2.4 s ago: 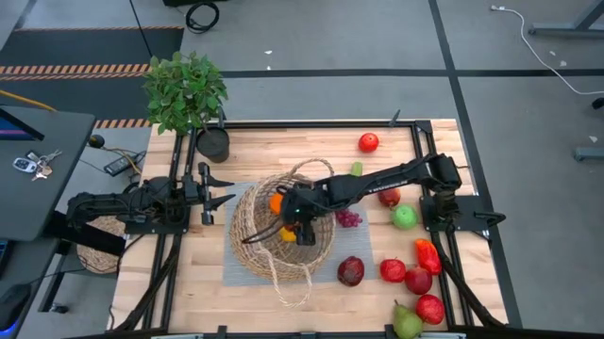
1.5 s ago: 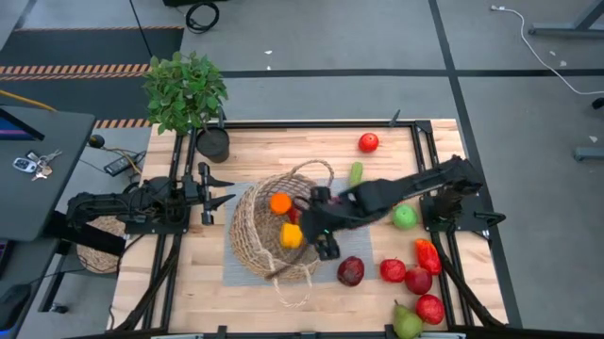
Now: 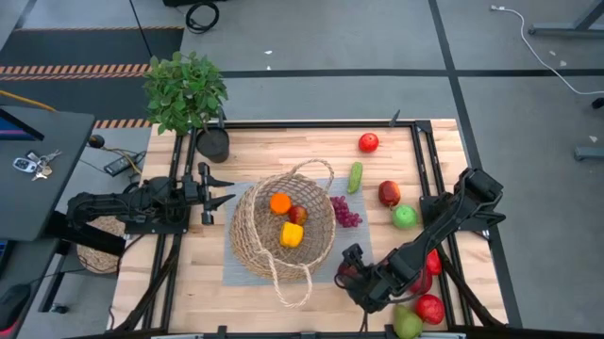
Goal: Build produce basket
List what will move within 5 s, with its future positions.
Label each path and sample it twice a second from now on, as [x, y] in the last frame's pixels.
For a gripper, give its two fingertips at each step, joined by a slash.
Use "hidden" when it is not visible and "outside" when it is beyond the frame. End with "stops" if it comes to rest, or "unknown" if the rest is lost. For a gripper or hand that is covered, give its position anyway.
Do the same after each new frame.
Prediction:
dark red apple: [350, 271] hidden hidden hidden hidden hidden hidden hidden [312, 208] [297, 198] [293, 192]
robot's right gripper: [357, 291]/[344, 268] [354, 285]/[341, 264] [351, 284]/[341, 262] [346, 286]/[337, 264] [349, 278]/[342, 255] [343, 266]/[339, 240] [336, 252]/[331, 226] [327, 245]/[322, 217] [310, 230]/[308, 201] [288, 214]/[284, 183] [289, 226]/[279, 196]

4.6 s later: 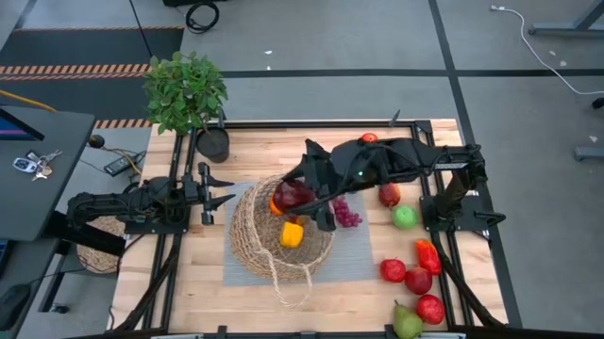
dark red apple: [293, 196] [293, 191] [293, 187] [293, 183] [292, 184] [289, 192] [287, 196] [287, 201] [287, 206] [292, 213] [298, 220]
robot's right gripper: [285, 213]/[282, 182] [292, 228]/[279, 202] [294, 220]/[278, 201] [299, 198]/[281, 196] [302, 190]/[283, 199] [291, 206]/[275, 203] [282, 212]/[282, 183] [279, 227]/[284, 201] [278, 219]/[285, 194] [284, 219]/[290, 193] [293, 229]/[297, 202]

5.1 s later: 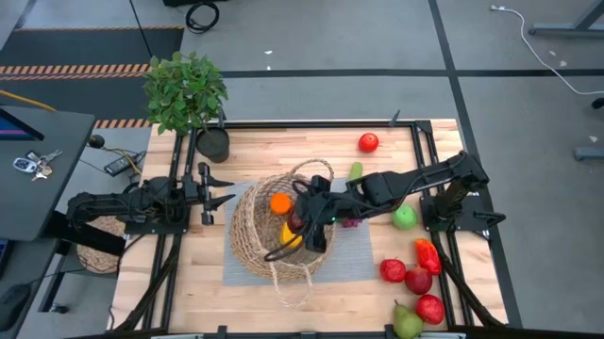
dark red apple: [299, 221] [302, 232] [304, 243] [303, 252] stops
robot's right gripper: [293, 232]/[296, 206] [294, 246]/[297, 222] [297, 250]/[300, 226] [304, 237]/[307, 209] [342, 202]/[351, 177] [355, 178]/[373, 162] [352, 175]/[370, 161] [353, 159]/[372, 147] [364, 143]/[383, 134] [360, 140]/[379, 134] [359, 145]/[378, 138]

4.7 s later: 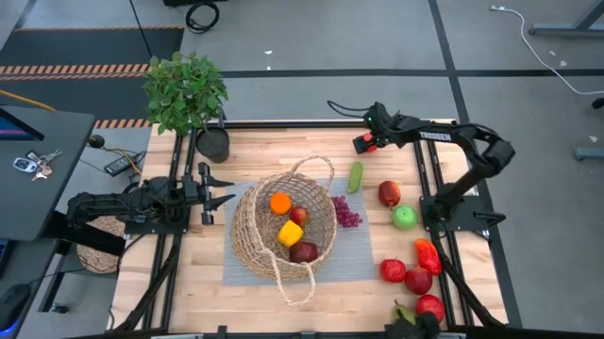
red tomato: [368, 142] [368, 142] [369, 139] [358, 143] [353, 151] [349, 161] [344, 178] [330, 194] [319, 207] [309, 219] [307, 219]
robot's right gripper: [360, 144]/[379, 137] [360, 145]/[377, 138] [359, 144]/[375, 135] [349, 149]/[362, 138] [344, 161]/[352, 145] [345, 170]/[348, 151] [341, 191]/[341, 169] [327, 205]/[327, 177] [319, 219]/[317, 196] [309, 229]/[305, 213] [309, 223]/[303, 219]

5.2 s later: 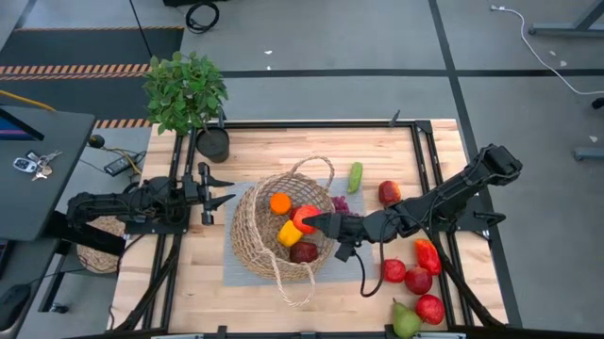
red tomato: [307, 218] [307, 218] [306, 215] [306, 209] [305, 208] [300, 215] [288, 222] [277, 222] [273, 220] [269, 226] [271, 229]
robot's right gripper: [309, 220]/[303, 220] [309, 219]/[303, 220] [309, 218]/[302, 219] [303, 218]/[305, 193] [300, 223]/[303, 197] [297, 226]/[301, 201] [284, 238]/[286, 213] [275, 237]/[273, 212] [273, 226]/[271, 202] [273, 224]/[273, 199] [275, 223]/[274, 194]

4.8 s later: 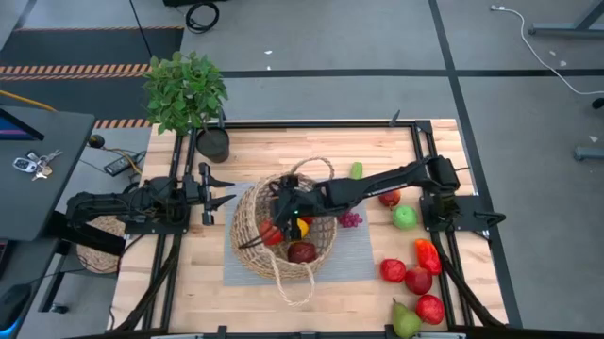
green cucumber: [355, 177] [355, 177] hidden [355, 177] [355, 177] [356, 178] [359, 179] [361, 181] [362, 176] [347, 160] [343, 171]
robot's right gripper: [273, 224]/[272, 197] [291, 211]/[293, 181] [319, 184]/[329, 155] [342, 151]/[361, 136] [348, 162]/[367, 152] [348, 171]/[367, 161] [349, 175]/[365, 166] [353, 177]/[365, 171] [352, 171]/[359, 166] [340, 158]/[346, 152] [337, 169]/[340, 159]

